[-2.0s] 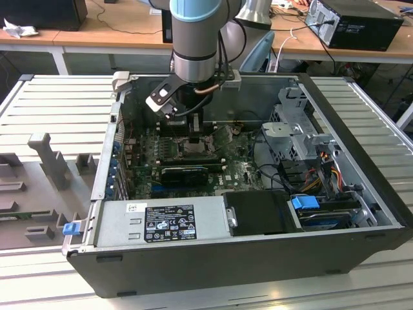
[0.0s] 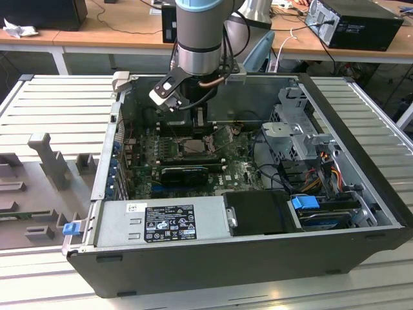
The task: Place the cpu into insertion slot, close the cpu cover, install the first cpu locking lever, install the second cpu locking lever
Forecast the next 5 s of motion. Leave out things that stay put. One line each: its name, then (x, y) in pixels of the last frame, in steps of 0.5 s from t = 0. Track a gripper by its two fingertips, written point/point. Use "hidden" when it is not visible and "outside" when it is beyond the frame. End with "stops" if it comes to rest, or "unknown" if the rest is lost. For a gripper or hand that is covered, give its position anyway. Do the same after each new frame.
gripper: (198, 139)/(198, 139) (198, 139)/(198, 139) (198, 139)/(198, 138) (198, 138)/(198, 138) (198, 136)/(198, 136) (198, 136)/(198, 135) (198, 133)/(198, 133) (198, 132)/(198, 132) (198, 131)/(198, 131) stops

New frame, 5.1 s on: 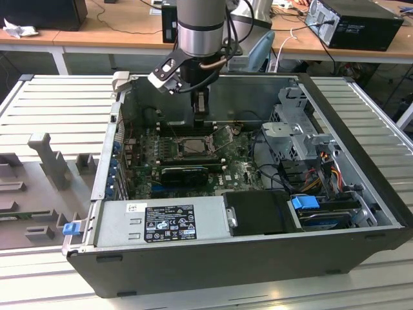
gripper: (198, 128)/(198, 128) (199, 127)/(199, 127) (205, 127)/(205, 127) (207, 127)/(207, 127) (210, 127)/(210, 127) (211, 127)/(211, 127) (213, 127)/(213, 126) (216, 127)/(216, 126) (219, 126)/(219, 126) (221, 126)/(221, 126) (222, 126)/(222, 126)

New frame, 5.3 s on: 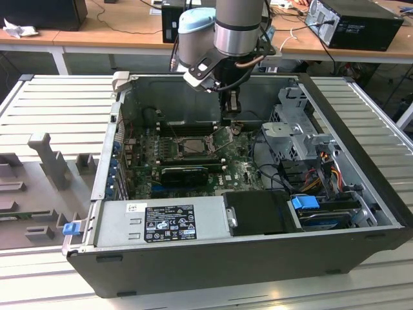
gripper: (225, 126)/(225, 126) (230, 126)/(230, 126) (237, 127)/(237, 126) (242, 128)/(242, 128) (241, 133)/(241, 132) (240, 135)/(240, 134) (239, 135)/(239, 134) (237, 135)/(237, 135) (235, 135)/(235, 135) (232, 135)/(232, 134) (230, 135)/(230, 134)

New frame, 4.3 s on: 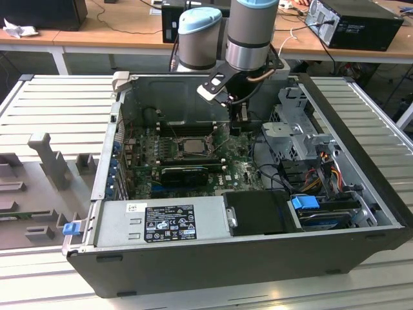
gripper: (233, 135)/(233, 134) (231, 135)/(230, 134) (229, 135)/(229, 134) (227, 135)/(227, 135) (226, 135)/(226, 135) (226, 135)/(226, 135) stops

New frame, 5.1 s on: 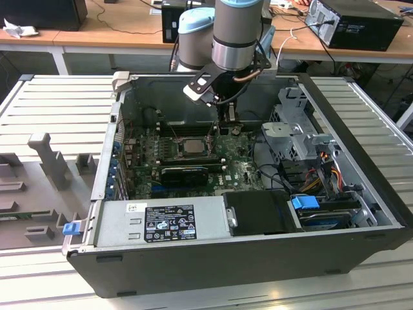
metal CPU socket cover: (212, 134) (211, 134) (211, 134) (210, 134) (209, 134) (208, 134) (207, 134) (206, 134) (204, 135) (203, 136) (201, 137)
gripper: (223, 135)/(223, 135) (222, 135)/(222, 135) (221, 135)/(221, 135) (220, 134)/(220, 133) (218, 133)/(218, 133) (217, 133)/(217, 133) (215, 134)/(215, 133) (214, 134)/(214, 133) (212, 134)/(212, 134) (208, 134)/(208, 134) (206, 135)/(206, 135)

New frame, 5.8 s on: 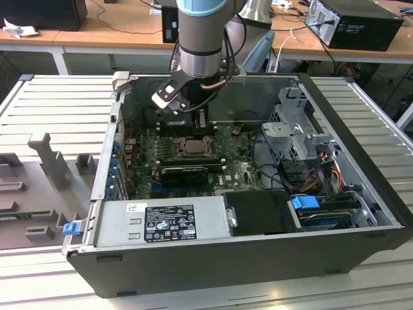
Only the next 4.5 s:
metal CPU socket cover: (197, 138) (196, 140) (195, 143) (194, 145) stops
gripper: (199, 140)/(199, 140) (192, 142)/(192, 142) (188, 145)/(188, 145) (188, 147)/(188, 147) (188, 145)/(188, 145) (193, 145)/(192, 144) (196, 144)/(196, 144) stops

